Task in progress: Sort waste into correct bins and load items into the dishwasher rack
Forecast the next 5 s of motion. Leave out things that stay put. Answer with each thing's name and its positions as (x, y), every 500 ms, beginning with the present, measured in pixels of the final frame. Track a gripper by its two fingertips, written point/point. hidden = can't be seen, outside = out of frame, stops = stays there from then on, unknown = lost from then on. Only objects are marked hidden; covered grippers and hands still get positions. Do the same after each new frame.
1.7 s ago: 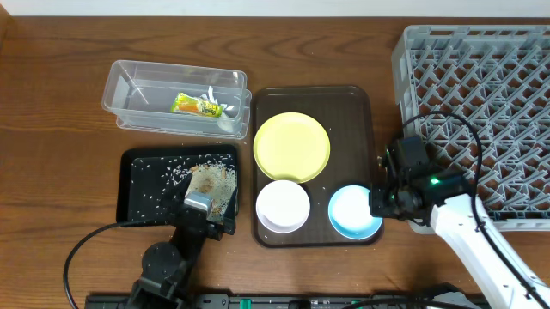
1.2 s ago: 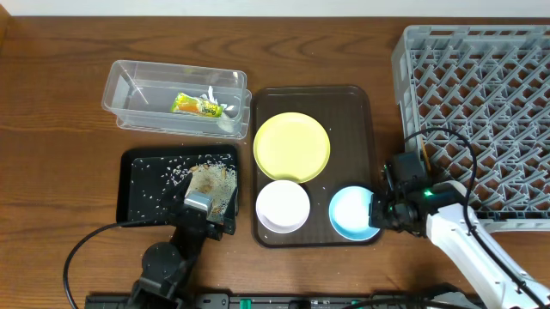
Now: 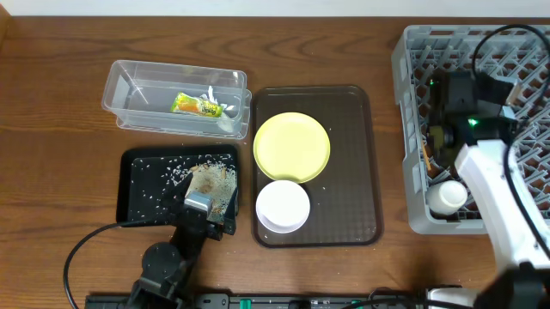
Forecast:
light blue bowl: (500, 116) (492, 119) (487, 123) (481, 127) (462, 143) (452, 157) (449, 162) stops
pale pink bowl: (283, 206) (283, 206) (283, 206) (283, 206) (283, 206) (283, 206) (283, 206) (288, 212) (340, 159) (408, 109) (467, 91)
robot's right gripper: (509, 129)/(509, 129) (488, 134)/(488, 134) (496, 128)/(496, 128) (491, 134)/(491, 134) (462, 147)/(475, 148) (415, 151)/(437, 151) (326, 171)/(346, 167) (307, 208)/(314, 206) (350, 168)/(350, 168) (491, 97)/(491, 97) (495, 92)/(495, 92)

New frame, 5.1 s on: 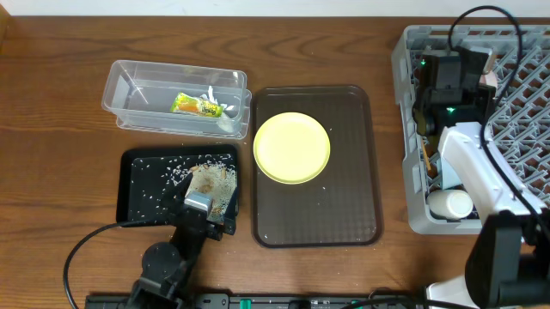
pale pink bowl: (479, 88) (476, 88) (474, 88) (451, 99) (434, 113) (434, 113) (434, 113) (434, 113) (434, 113) hidden (434, 113)
yellow plate: (291, 148) (291, 148) (291, 148) (291, 148) (291, 148) (293, 149) (294, 151) (297, 160) (353, 124) (486, 90) (519, 97)
robot's right gripper: (491, 93)/(491, 93) (490, 89)/(490, 89) (487, 95)/(487, 95) (445, 111)/(453, 110) (385, 124)/(406, 123) (310, 162)/(329, 160) (331, 160)/(333, 160) (333, 165)/(334, 166) (399, 129)/(399, 129) (548, 121)/(548, 121) outside

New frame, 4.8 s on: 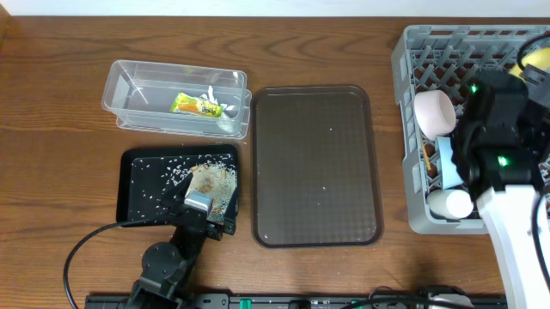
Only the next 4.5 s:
yellow plate: (529, 90) (504, 106) (496, 123) (491, 131) stops
robot's right gripper: outside (530, 112)/(533, 112) (461, 98)/(512, 101) (409, 128)/(472, 120) (380, 159)/(434, 137) (379, 197)/(428, 176) (393, 169)/(448, 152) (378, 183)/(425, 168) (372, 187)/(417, 172) (372, 188)/(416, 174)

